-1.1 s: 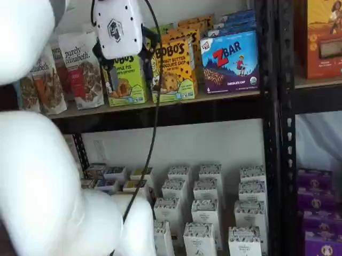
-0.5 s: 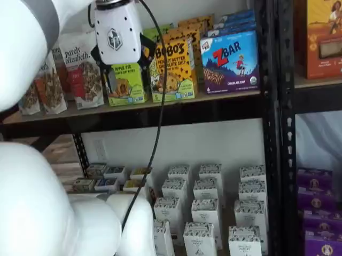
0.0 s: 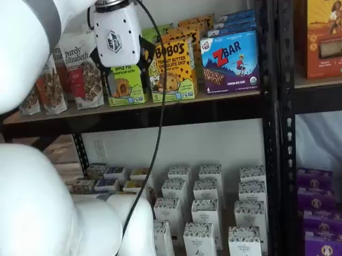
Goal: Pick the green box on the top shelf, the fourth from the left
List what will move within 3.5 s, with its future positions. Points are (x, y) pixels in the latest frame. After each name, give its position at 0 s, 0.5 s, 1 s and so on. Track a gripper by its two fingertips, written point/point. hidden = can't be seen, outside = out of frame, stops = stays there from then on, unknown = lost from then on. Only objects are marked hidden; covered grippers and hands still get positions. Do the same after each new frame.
white gripper with black fingers: (111, 95)/(145, 93) (110, 98)/(144, 95) (110, 96)/(144, 92) (111, 92)/(143, 87) (112, 87)/(142, 82) (115, 82)/(143, 77) (119, 74)/(146, 69) (118, 70)/(145, 66)

